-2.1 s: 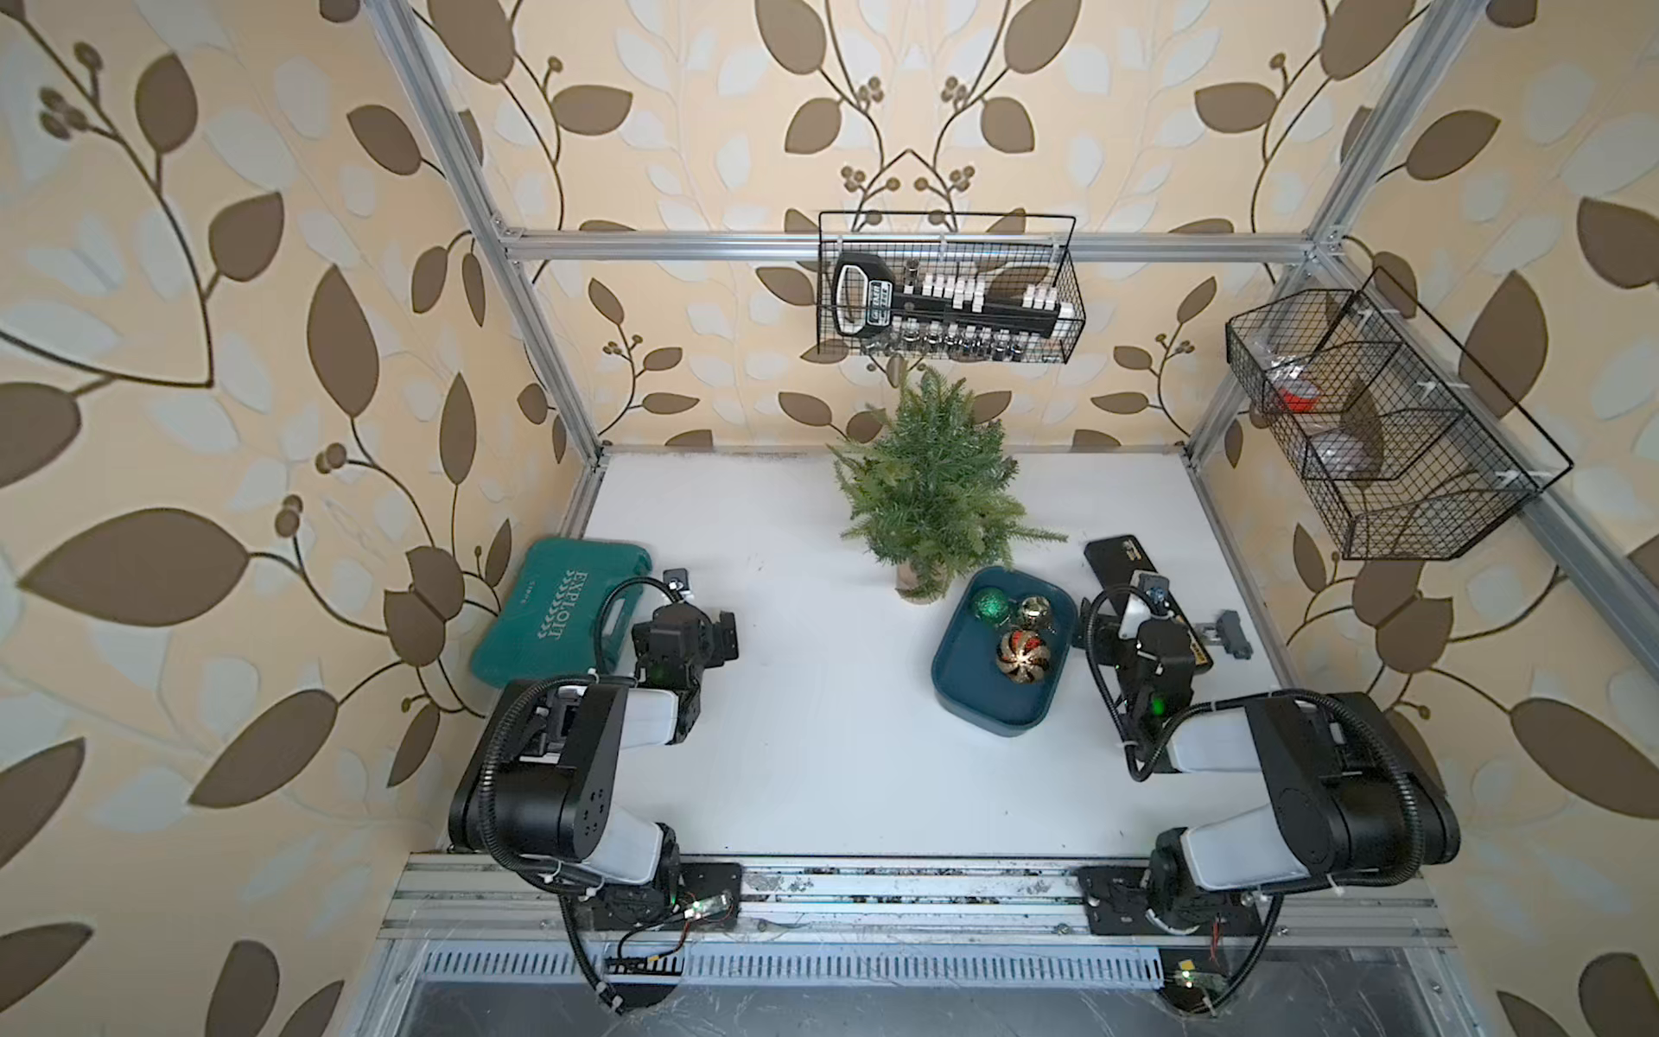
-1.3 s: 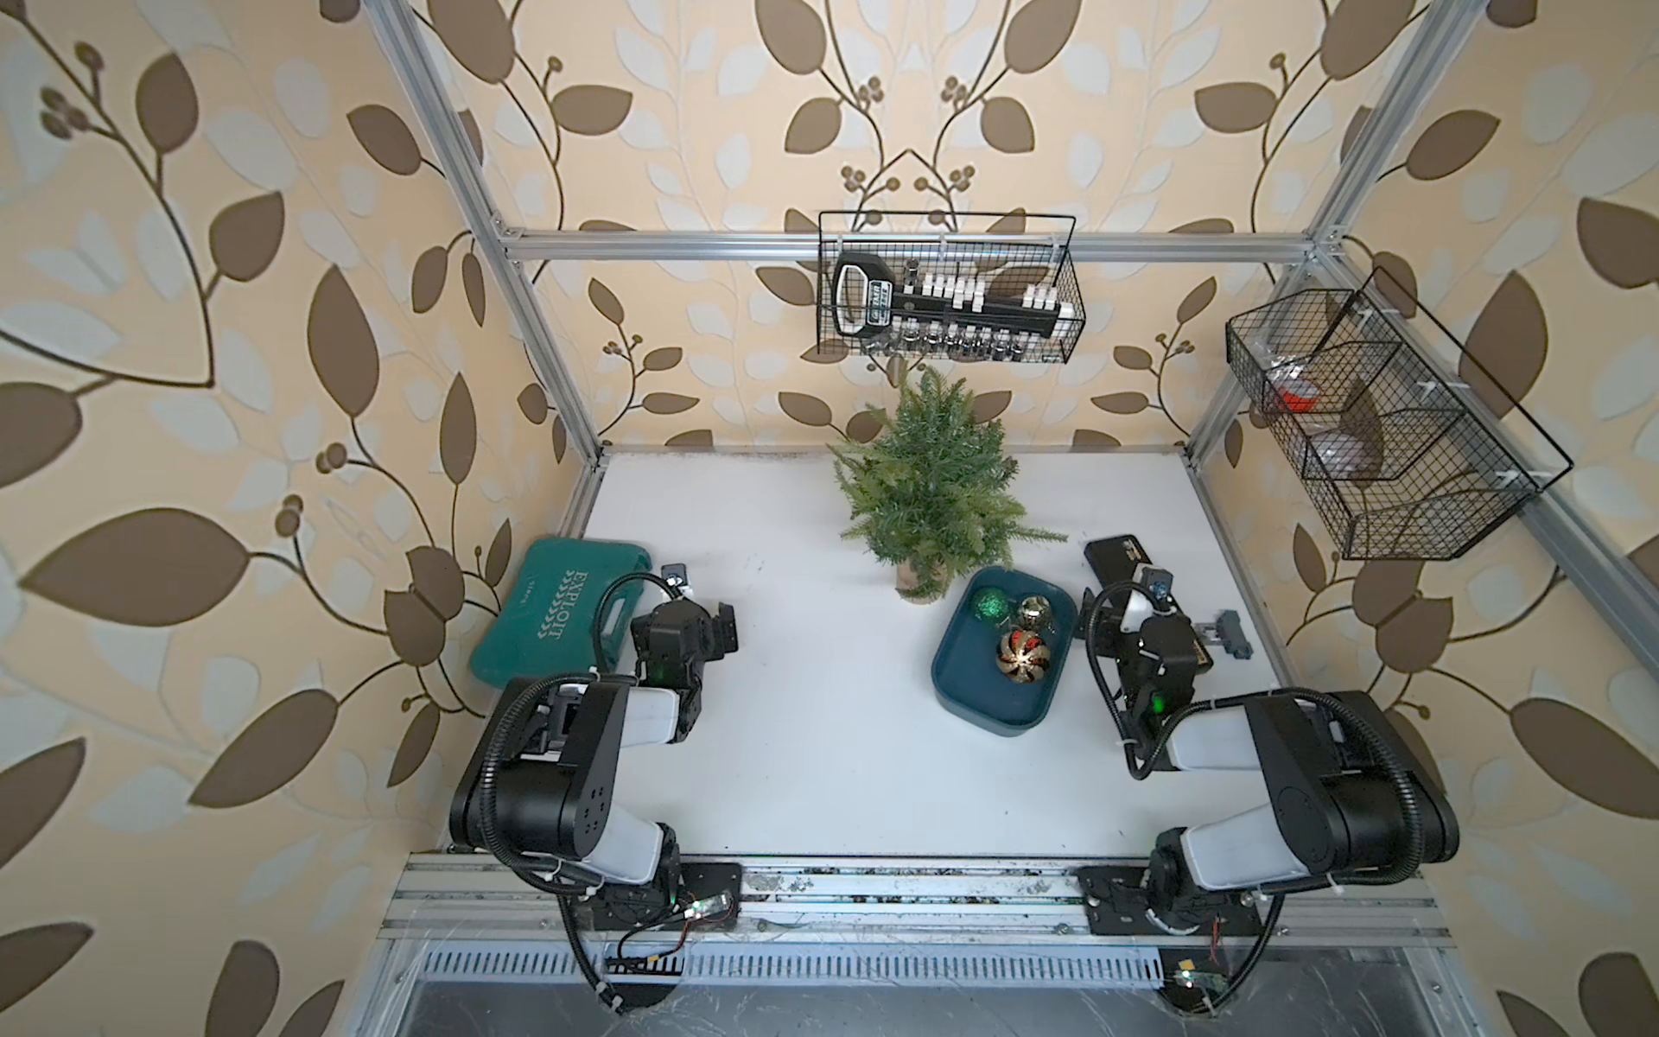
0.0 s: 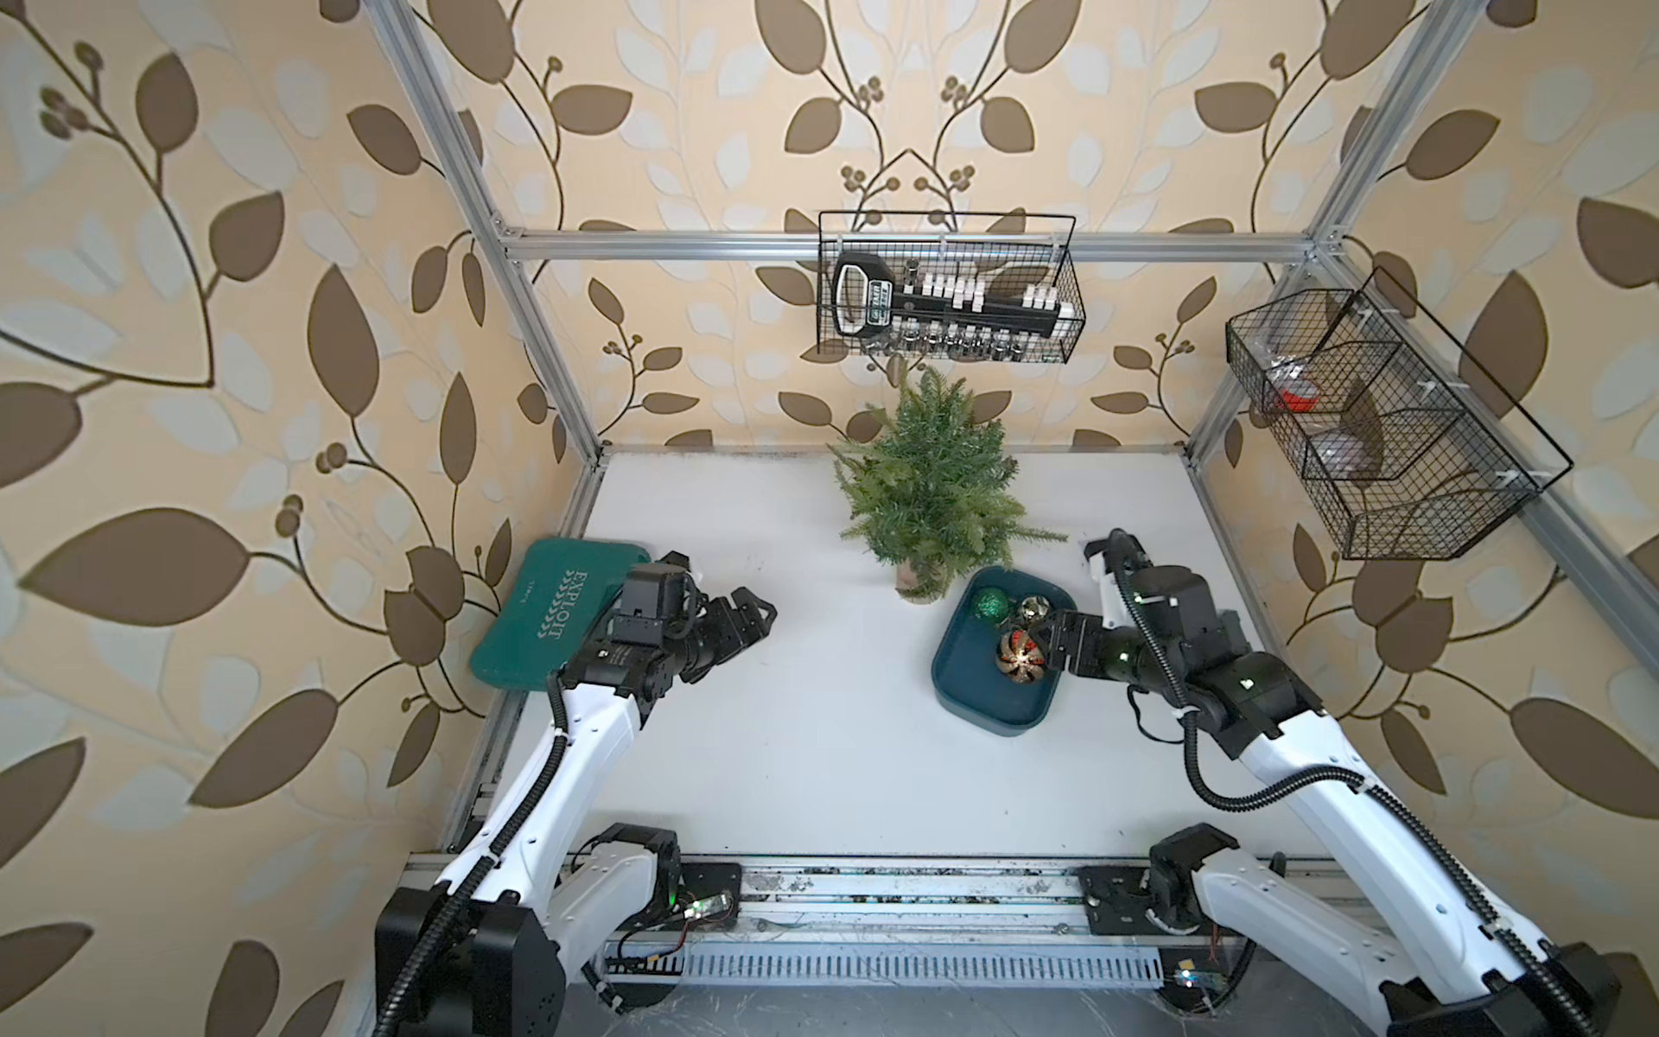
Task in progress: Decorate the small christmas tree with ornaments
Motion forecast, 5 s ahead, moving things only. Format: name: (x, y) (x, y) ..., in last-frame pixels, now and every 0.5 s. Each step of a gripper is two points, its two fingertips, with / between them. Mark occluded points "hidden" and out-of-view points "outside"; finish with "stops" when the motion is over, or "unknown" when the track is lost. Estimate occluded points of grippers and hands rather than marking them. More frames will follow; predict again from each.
red and gold striped ornament: (1021, 656) hidden hidden hidden hidden hidden (1006, 648) (994, 621) (975, 575) (956, 529) (948, 506)
robot's left gripper: (729, 642)/(775, 612) (753, 659)/(802, 633) (756, 662)/(805, 637) (756, 665)/(805, 640) (757, 666)/(807, 641) (760, 666)/(808, 642) (796, 643)/(828, 629) (840, 614)/(862, 607) (869, 557)/(887, 552) (870, 530)/(886, 525) (871, 505)/(882, 502)
robot's right gripper: (1031, 631)/(1081, 638) (993, 683)/(1049, 672) (984, 667)/(1044, 653) (987, 655)/(1044, 644) (985, 659)/(1038, 651) (991, 646)/(1039, 641) (985, 665)/(1017, 646) (976, 631)/(1002, 609) (949, 571)/(973, 551) (932, 534)/(955, 514) (920, 515)/(945, 500)

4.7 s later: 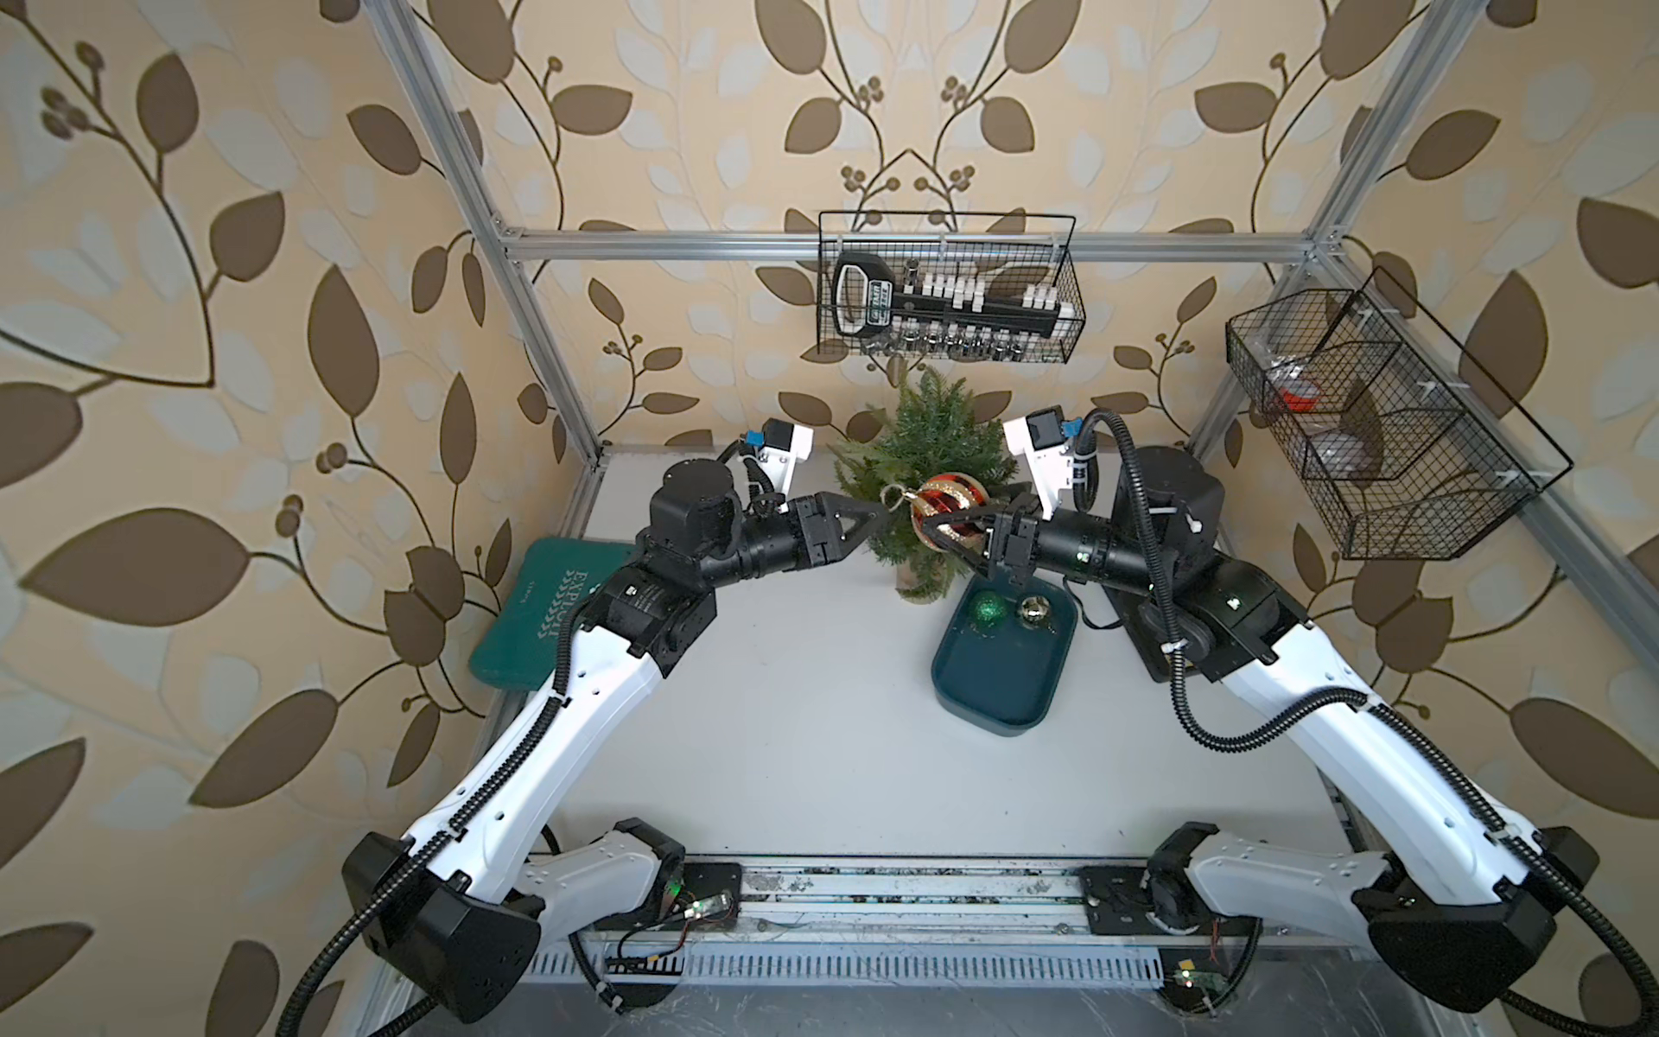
red and gold striped ornament: (949, 511) (948, 503) (947, 496) (948, 488) (949, 485) (941, 490) (938, 506) (933, 508) (931, 508) (905, 524) (879, 539)
robot's left gripper: (871, 517)/(887, 512) (873, 497)/(882, 495) (873, 494)/(884, 491) (869, 489)/(882, 486) (867, 486)/(882, 481) (866, 482)/(882, 477) (862, 481)/(882, 476) (849, 481)/(880, 473) (862, 491)/(894, 486) (871, 482)/(886, 480) (876, 478)/(886, 477)
robot's right gripper: (926, 521)/(950, 503) (920, 510)/(947, 496) (924, 497)/(951, 488) (923, 490)/(952, 484) (923, 485)/(951, 481) (917, 487)/(945, 489) (915, 501)/(943, 505) (911, 502)/(938, 509) (910, 502)/(937, 510) (910, 507)/(937, 515) (910, 516)/(940, 523)

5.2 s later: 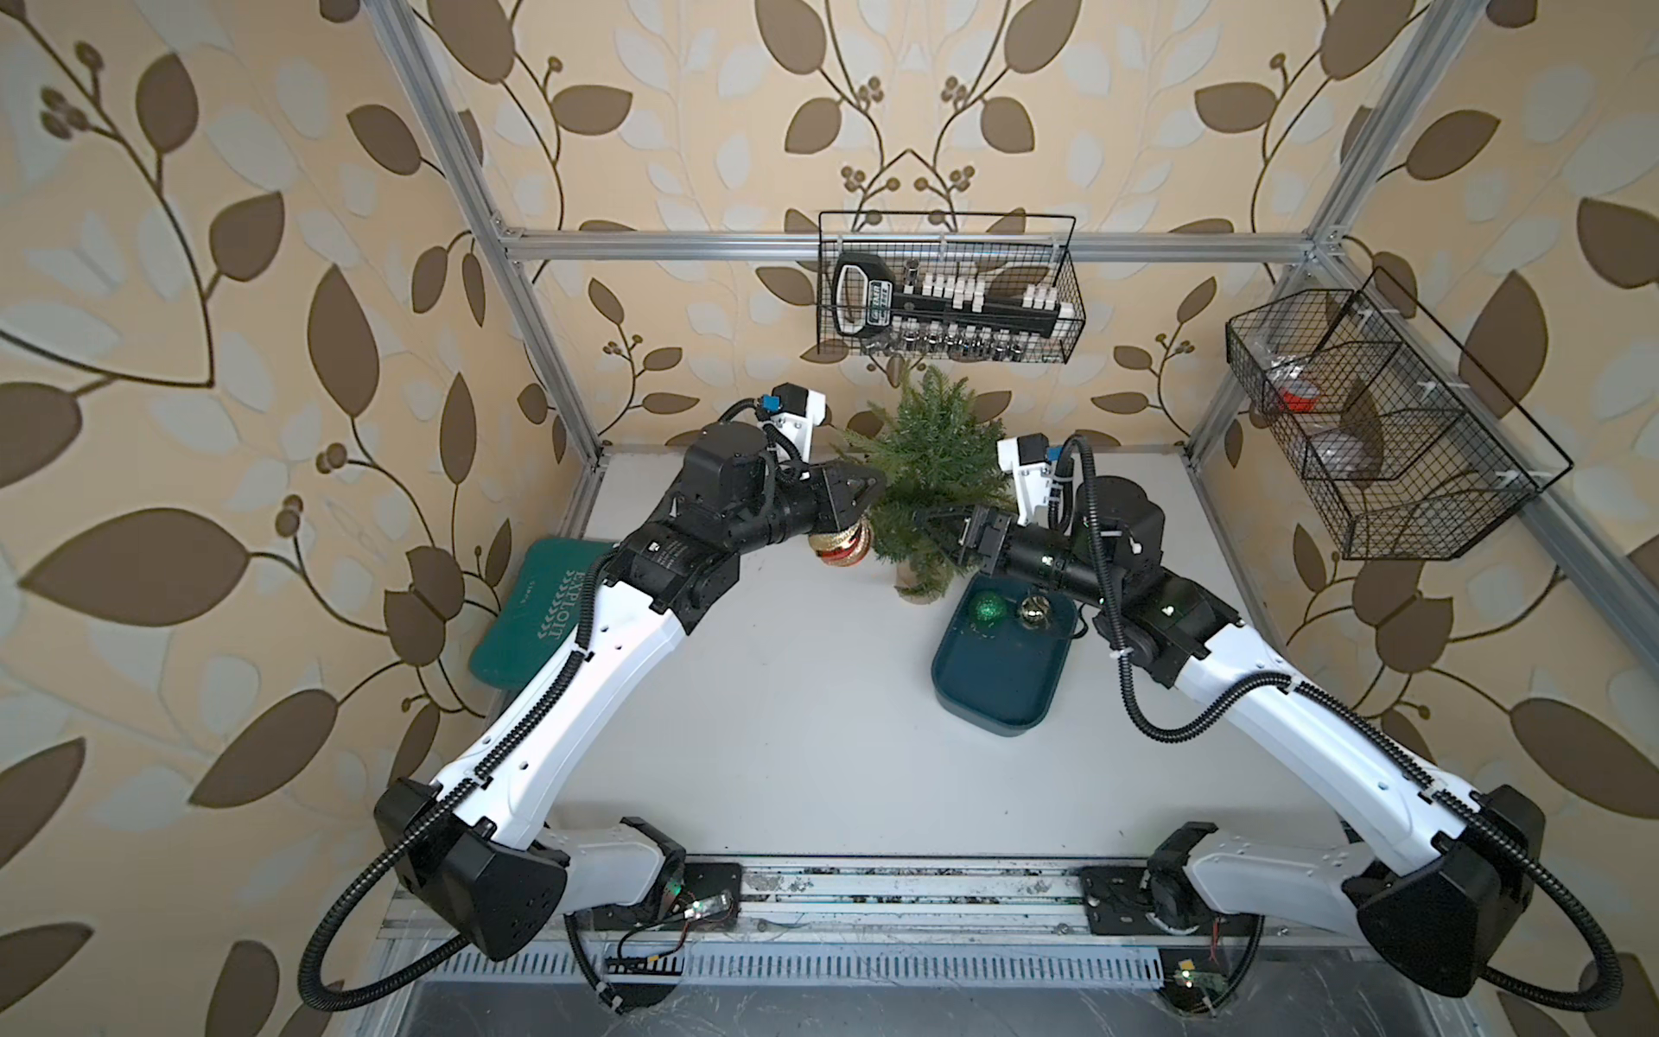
red and gold striped ornament: (840, 537) (848, 544) (897, 547) (877, 553) (892, 550) (871, 555) (889, 552) stops
teal plastic tray: (1003, 651) (1003, 651) (1003, 651) (1003, 651) (1003, 651) (1003, 651) (1006, 656) (1045, 669) stops
robot's left gripper: (874, 480)/(886, 478) (863, 479)/(891, 476) (846, 490)/(884, 487) (809, 551)/(851, 551) (786, 637)/(828, 634) (784, 668)/(825, 659) stops
robot's right gripper: (915, 515)/(943, 522) (929, 524)/(956, 528) (946, 542)/(977, 544) (1022, 576)/(1058, 583) (1020, 616)/(1054, 631) (1002, 633)/(1035, 650) (1015, 646)/(1053, 666) (1039, 631)/(1079, 652) (1031, 613)/(1070, 631) (1020, 614)/(1060, 629) (1019, 620)/(1056, 632)

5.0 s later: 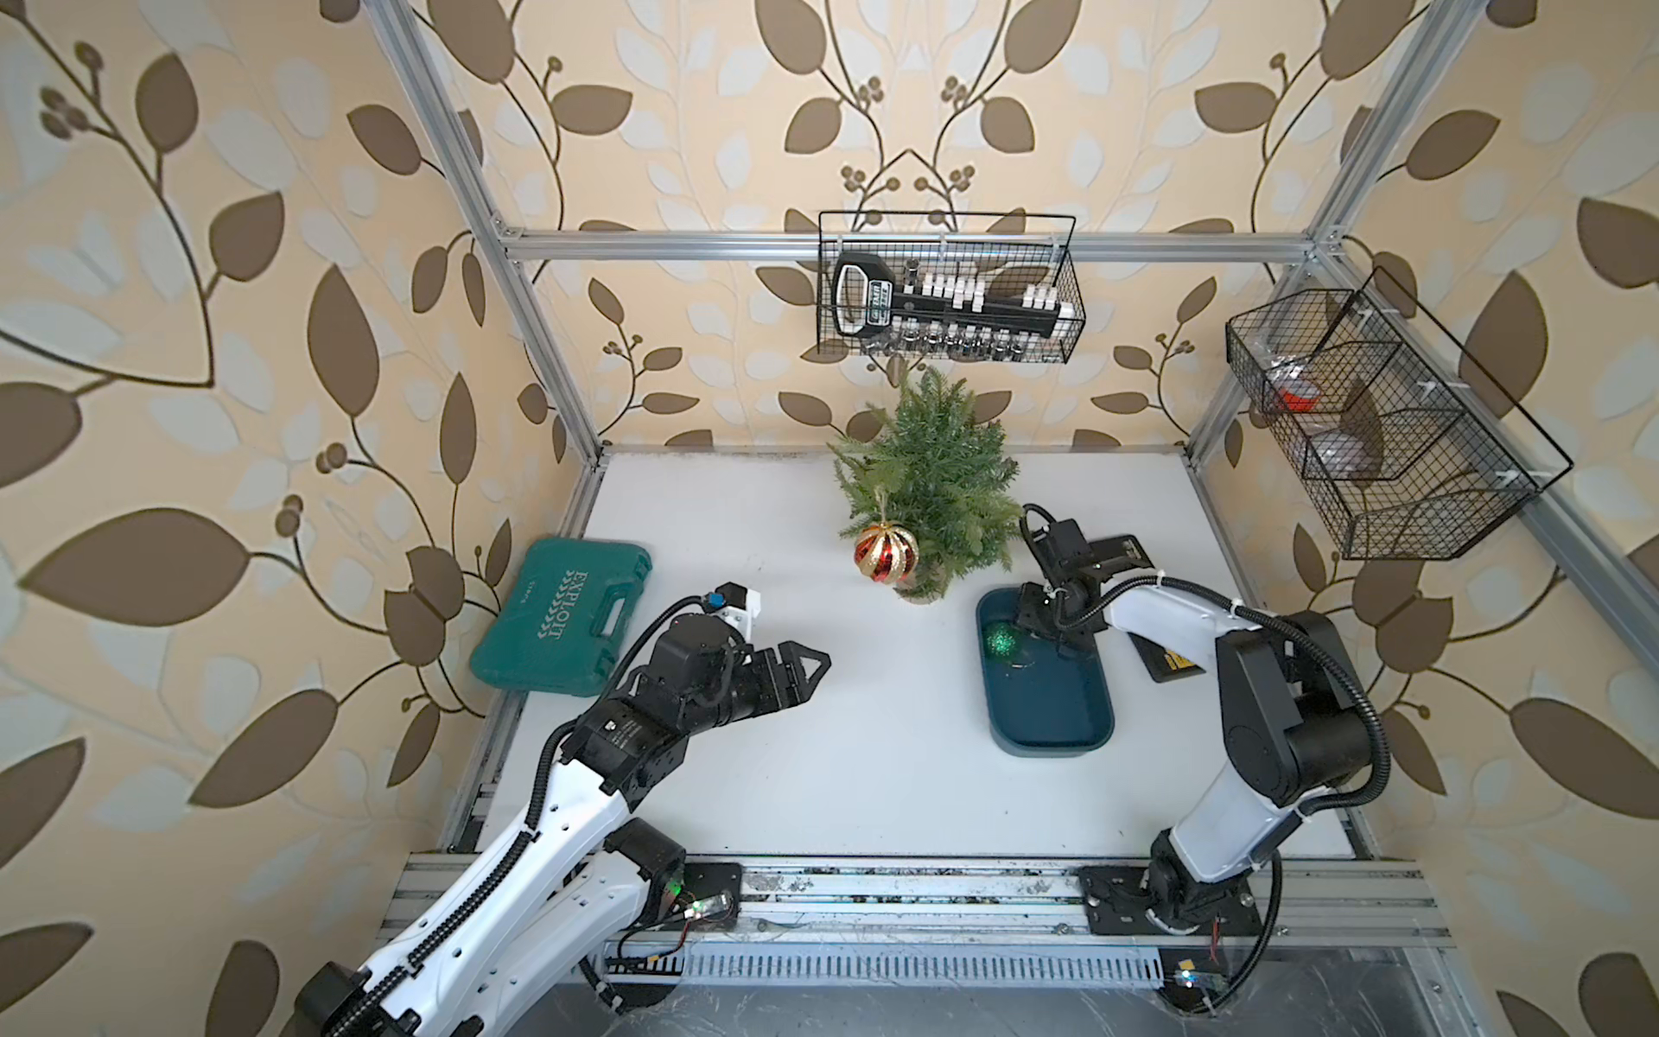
shiny gold ball ornament: hidden hidden (1040, 574) (1029, 543) (1018, 513) (1019, 496) (1029, 490) (1032, 495) (1032, 511) (1034, 529) (1033, 541)
robot's left gripper: (788, 673)/(828, 661) (790, 674)/(829, 662) (801, 645)/(839, 635) (816, 607)/(850, 601) (826, 577)/(860, 569) stops
robot's right gripper: (1019, 620)/(1056, 632) (1021, 608)/(1053, 619) (1020, 590)/(1040, 601) (1013, 577)/(1018, 583) (1015, 521)/(1015, 528) (1013, 491)/(1015, 501) (1023, 487)/(1028, 499) (1026, 495)/(1032, 505) (1025, 511)/(1032, 521) (1024, 531)/(1031, 539) (1028, 536)/(1036, 543)

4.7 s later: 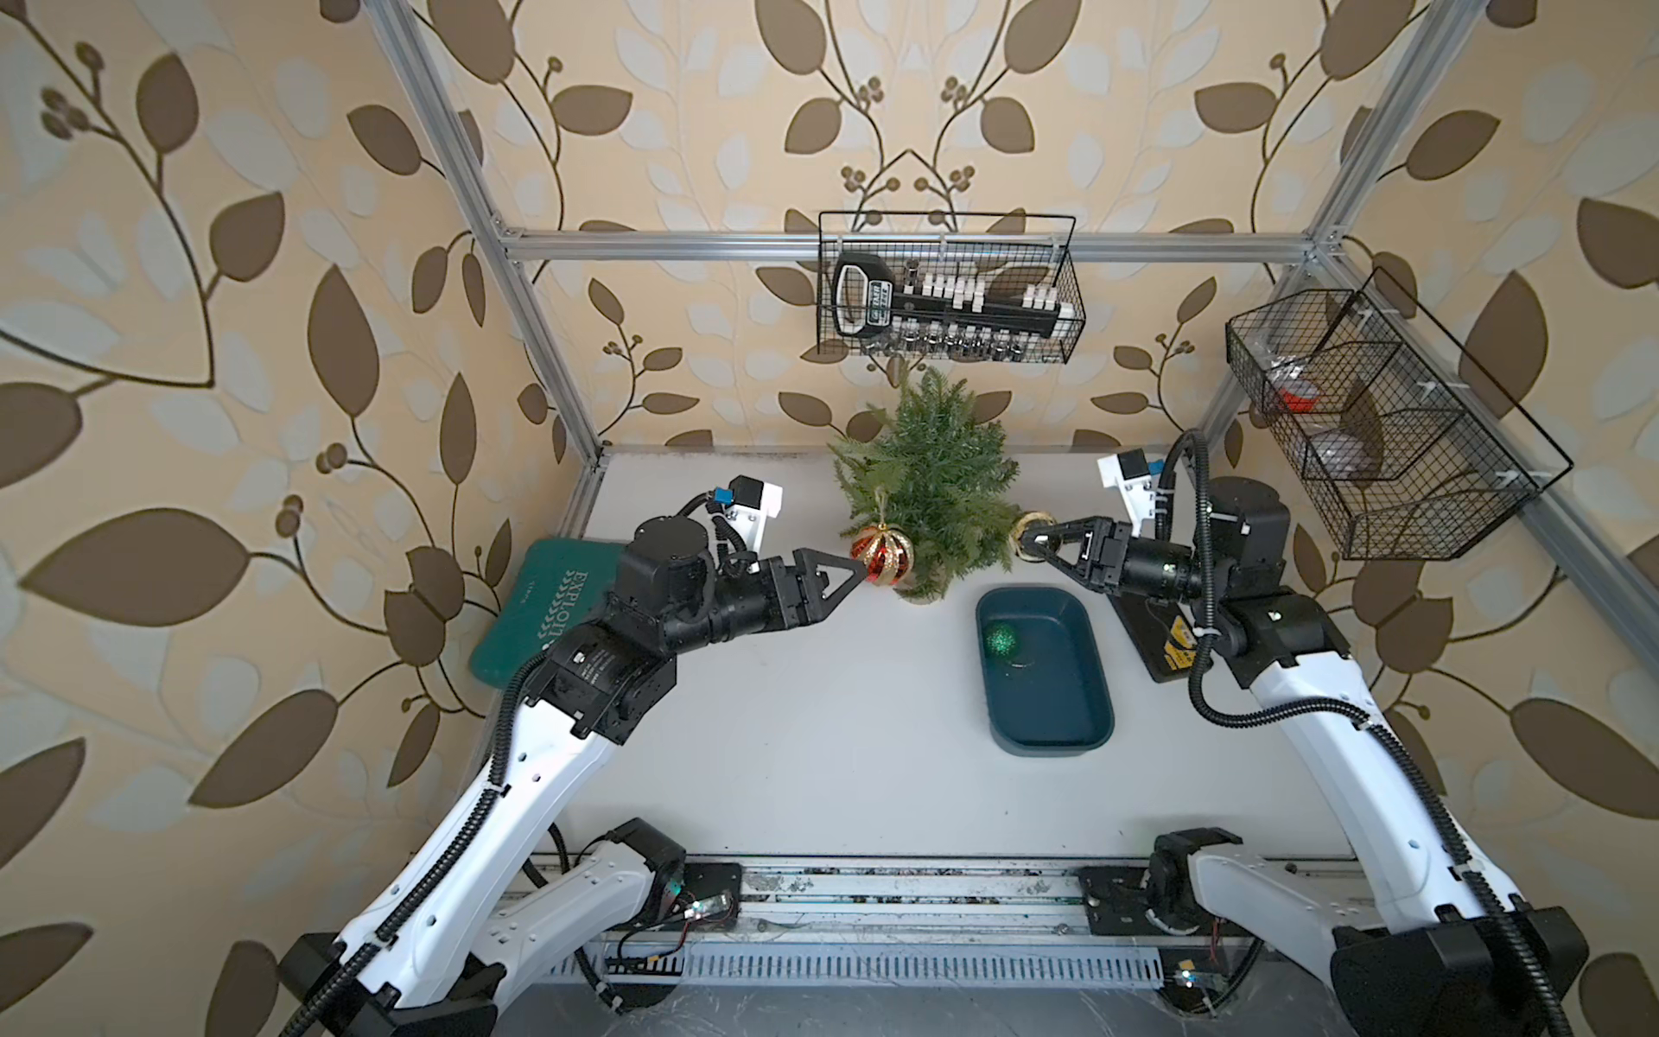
shiny gold ball ornament: (1034, 537) (1032, 543) (1029, 550) (1039, 557) (1050, 565) (1060, 573) (1055, 576) (1055, 580) (1055, 586) (1053, 582) (1051, 570)
robot's left gripper: (830, 578)/(865, 570) (831, 578)/(866, 570) (831, 577)/(866, 570) (847, 574)/(875, 566) (915, 539)/(941, 528) (991, 563)/(1012, 534) (1026, 565)/(1035, 526) (1027, 563)/(1033, 537) (1007, 560)/(1012, 545) (998, 555)/(999, 554) (990, 542)/(991, 542)
robot's right gripper: (1024, 537)/(1032, 545) (1027, 539)/(1035, 546) (1021, 549)/(1029, 557) (1023, 580)/(1025, 582) (1039, 570)/(1031, 561) (1064, 593)/(1047, 570) (1057, 596)/(1040, 572) (1057, 602)/(1041, 576) (1056, 605)/(1041, 580) (1054, 603)/(1040, 578) (1045, 591)/(1038, 570)

